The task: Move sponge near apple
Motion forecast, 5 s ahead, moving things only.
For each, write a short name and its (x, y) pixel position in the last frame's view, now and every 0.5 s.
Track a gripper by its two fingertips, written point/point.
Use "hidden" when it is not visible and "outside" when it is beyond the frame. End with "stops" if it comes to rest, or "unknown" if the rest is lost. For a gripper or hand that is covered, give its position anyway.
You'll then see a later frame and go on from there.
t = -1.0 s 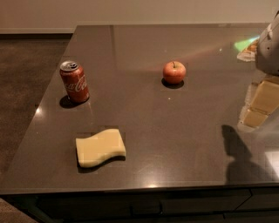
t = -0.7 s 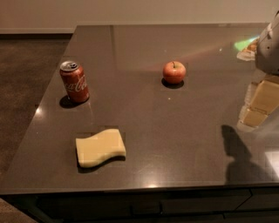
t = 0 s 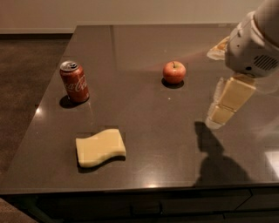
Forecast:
yellow sponge: (101, 148) (101, 148) (101, 148) (101, 148) (101, 148) (101, 148) (101, 148) (101, 148) (107, 141) (125, 123) (145, 103)
robot gripper: (212, 125)/(209, 55) (187, 138)/(184, 68) (161, 151)/(159, 81) (146, 161)/(144, 93) (132, 171)/(129, 104) (120, 178)/(118, 114) (116, 178)/(113, 122) (115, 163)/(113, 130) (121, 150)/(119, 126) (138, 132)/(136, 110) (157, 113)/(156, 93)

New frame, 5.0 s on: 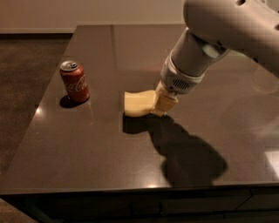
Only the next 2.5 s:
yellow sponge: (145, 103) (161, 98) (171, 96) (175, 92) (177, 93) (177, 94)
robot gripper: (157, 113)/(156, 93) (171, 108)/(170, 89) (182, 105)/(181, 87) (185, 102)/(185, 84) (186, 107)/(189, 79) (185, 113)/(192, 75)

